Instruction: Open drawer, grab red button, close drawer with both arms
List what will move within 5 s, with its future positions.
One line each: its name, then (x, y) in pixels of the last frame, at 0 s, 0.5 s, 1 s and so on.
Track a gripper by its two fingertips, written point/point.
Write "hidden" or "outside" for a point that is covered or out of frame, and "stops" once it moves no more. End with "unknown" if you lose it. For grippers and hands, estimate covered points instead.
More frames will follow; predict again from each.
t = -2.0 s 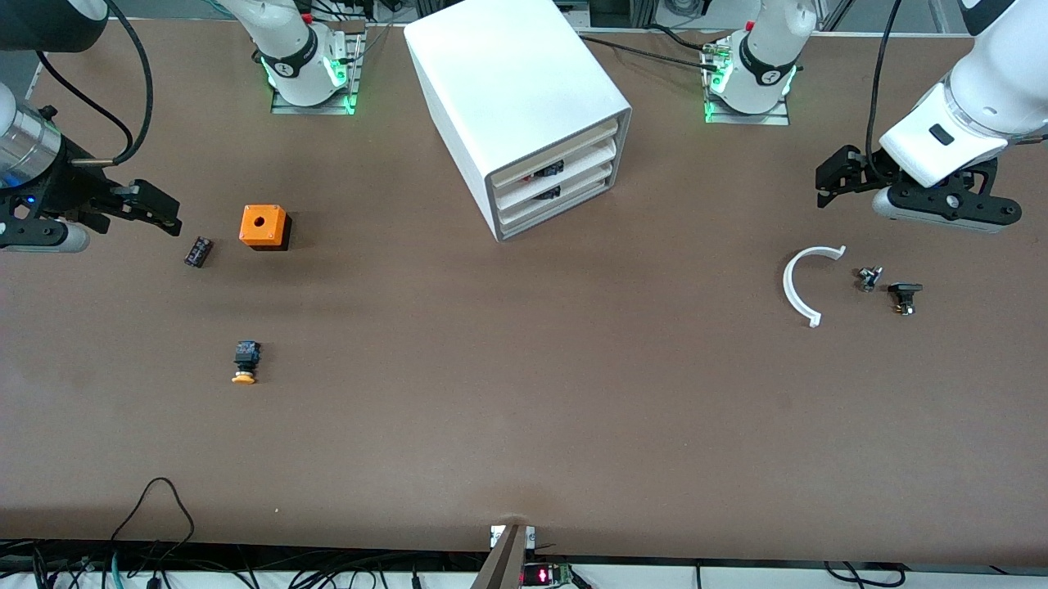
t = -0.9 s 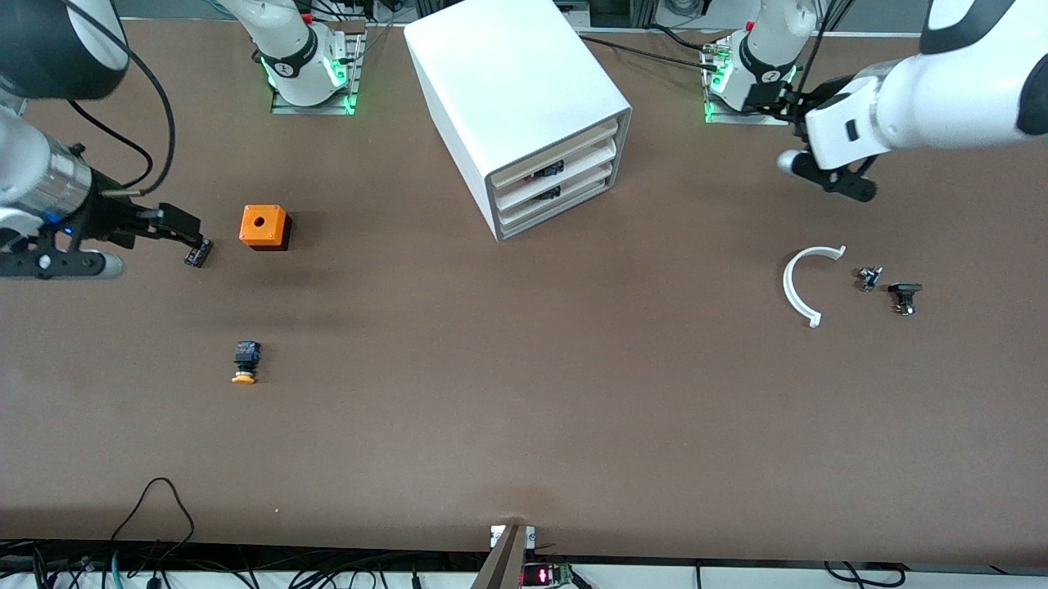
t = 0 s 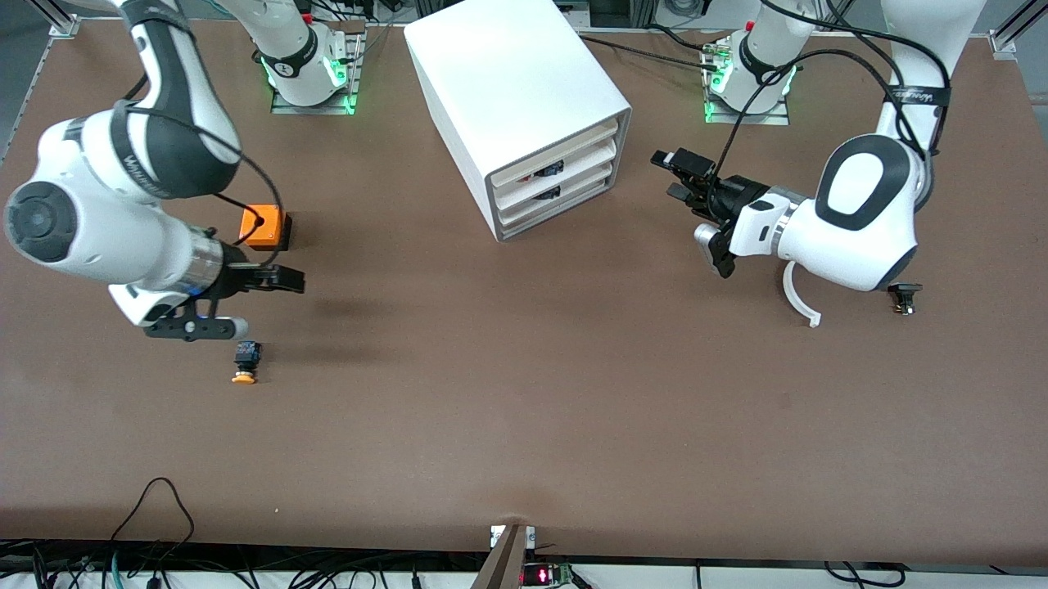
red push button: (545, 170) (545, 170) (545, 170) (545, 170) (545, 170) (563, 194) (586, 230) (594, 245) stops
white drawer: (529, 108) (529, 108) (529, 108) (529, 108) (529, 108) (552, 151) (572, 193) (579, 207) stops
robot's left gripper: (653, 158)/(667, 188) (616, 166)/(625, 190) (598, 159)/(604, 177) (587, 157)/(593, 174) (586, 158)/(587, 162) (603, 177)/(604, 182) (632, 221)/(633, 225) (640, 226)/(641, 239) (679, 222)/(684, 248) (705, 228)/(733, 251) (742, 249)/(792, 275)
robot's right gripper: (251, 286)/(302, 288) (308, 276)/(359, 285) (347, 271)/(397, 286) (361, 274)/(409, 293) (395, 274)/(439, 301) (440, 269)/(476, 306) (506, 250)/(535, 291) (557, 222)/(583, 261) (577, 222)/(600, 261) (588, 229)/(609, 267) (596, 240)/(606, 258)

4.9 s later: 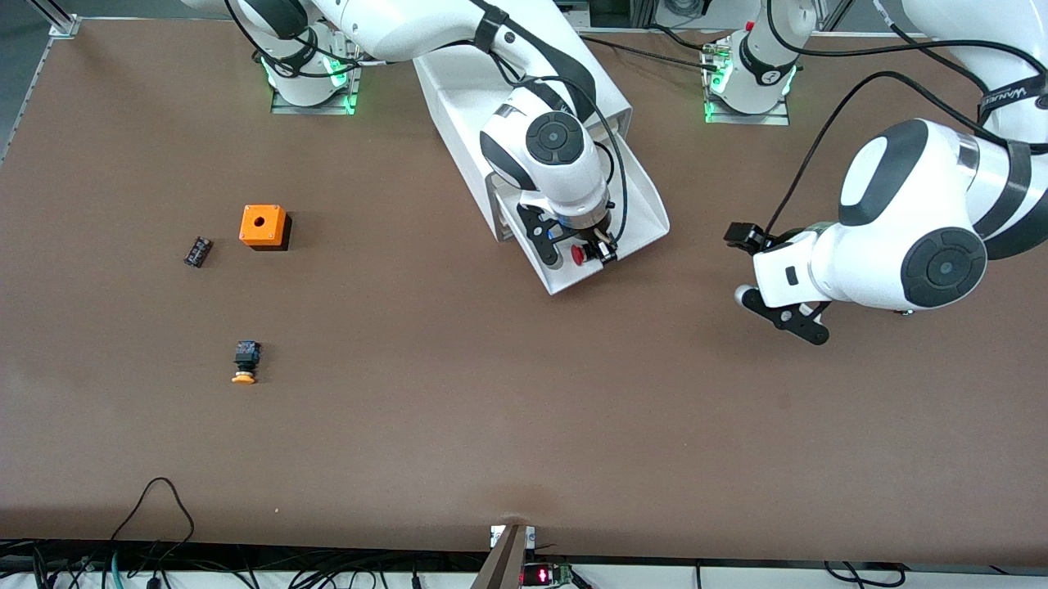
red push button: (593, 249) (590, 257) (523, 294) (445, 329) (347, 356) (327, 360) (315, 363) (305, 365) stops
white drawer: (580, 208) (580, 208) (580, 208) (580, 208) (580, 208) (570, 188) (558, 167) (546, 142) (535, 119) (530, 110) (529, 108)
robot's left gripper: (733, 241)/(781, 268) (742, 293)/(794, 316) (710, 321)/(764, 322) (653, 326)/(700, 316) (616, 297)/(659, 285) (609, 272)/(650, 255) (587, 251)/(626, 232) (565, 221)/(605, 203) (557, 206)/(597, 188) (551, 197)/(591, 179) (549, 193)/(588, 176)
robot's right gripper: (595, 237)/(607, 260) (594, 246)/(603, 263) (543, 277)/(556, 294) (437, 317)/(457, 327) (339, 346)/(359, 349) (296, 364)/(315, 364) (294, 359)/(312, 359) (276, 362)/(310, 364) (213, 378)/(262, 378) (148, 320)/(206, 323) (117, 266)/(179, 269)

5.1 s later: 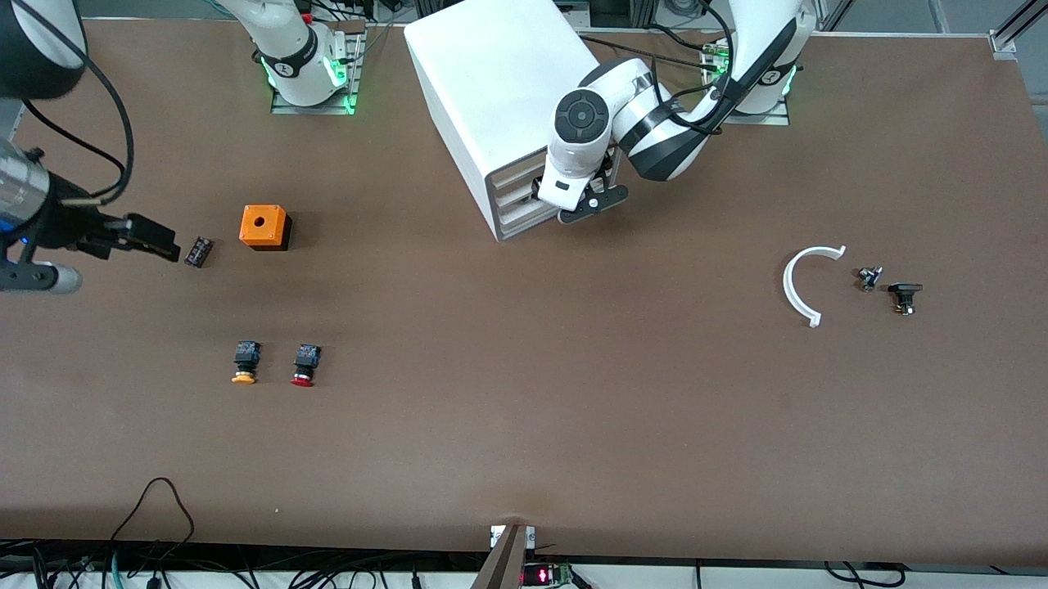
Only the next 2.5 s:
robot's left gripper: (549, 193)/(589, 176) (568, 200)/(611, 184) (620, 216)/(671, 203) (686, 231)/(745, 232) (804, 245)/(866, 261) (845, 223)/(913, 237)
robot's right gripper: (111, 252)/(174, 255) (102, 204)/(167, 208) (109, 188)/(173, 193) (106, 188)/(171, 193) stops

